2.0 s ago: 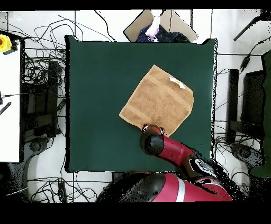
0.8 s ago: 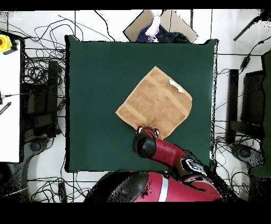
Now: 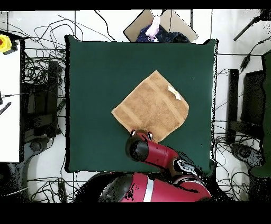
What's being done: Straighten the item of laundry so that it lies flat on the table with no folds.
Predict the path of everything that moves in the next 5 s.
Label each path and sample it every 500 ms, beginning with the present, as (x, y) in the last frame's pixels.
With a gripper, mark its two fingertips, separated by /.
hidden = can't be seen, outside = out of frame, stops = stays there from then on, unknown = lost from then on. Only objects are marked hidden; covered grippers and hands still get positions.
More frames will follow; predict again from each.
tan towel: (152, 108) (151, 109) (151, 111) (152, 111) (152, 113) (152, 113) (152, 114) (152, 115) (151, 116) stops
gripper: (142, 132)/(142, 132) (142, 134)/(142, 134) (144, 135)/(144, 135) (146, 135)/(146, 135) (147, 136)/(147, 136) (147, 137)/(147, 137) (147, 137)/(147, 137) (145, 138)/(145, 138) (143, 140)/(143, 140) stops

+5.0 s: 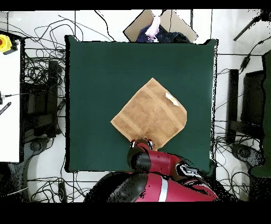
gripper: (142, 140)/(142, 140) (141, 141)/(141, 141) (133, 144)/(140, 143) (134, 143)/(141, 142) (140, 139)/(148, 140) (144, 140)/(151, 142) (144, 139)/(151, 142) (144, 139)/(151, 142) (145, 134)/(151, 137) (145, 133)/(151, 136) (144, 127)/(150, 131)

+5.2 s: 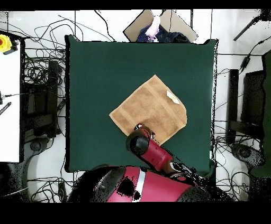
gripper: (144, 127)/(150, 131) (143, 127)/(149, 131) (139, 129)/(145, 133) (132, 129)/(139, 133) (131, 128)/(137, 132) (129, 126)/(135, 130) (132, 126)/(138, 130) (135, 126)/(141, 130) (136, 123)/(142, 127) (141, 108)/(147, 113) (134, 106)/(140, 110)

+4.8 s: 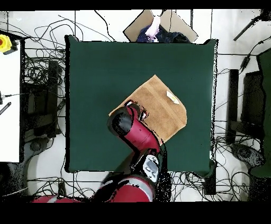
gripper: (139, 104)/(145, 109) (126, 111)/(132, 115) (128, 115)/(134, 120) (136, 114)/(141, 118) (140, 113)/(146, 118) (147, 104)/(152, 110) (141, 102)/(147, 107) (133, 104)/(139, 109) (131, 106)/(137, 110) (134, 106)/(139, 110) (141, 107)/(147, 112)

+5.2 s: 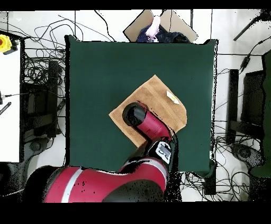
tan towel: (149, 115) (149, 115) (149, 115) (149, 115) (149, 115) (149, 115) (147, 114) (142, 112) (138, 112) (134, 112) (135, 112)
gripper: (142, 108)/(148, 112) (143, 108)/(149, 113) (143, 108)/(149, 112) (143, 108)/(149, 112) (143, 108)/(149, 112) (143, 108)/(149, 112) (141, 107)/(147, 111) (133, 106)/(139, 110) (127, 106)/(132, 110) (122, 106)/(128, 111) (124, 107)/(130, 110)

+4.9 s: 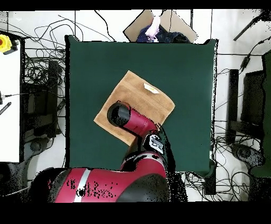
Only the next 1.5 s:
gripper: (123, 107)/(130, 110) (137, 105)/(144, 108) (159, 100)/(167, 104) (191, 82)/(200, 85)

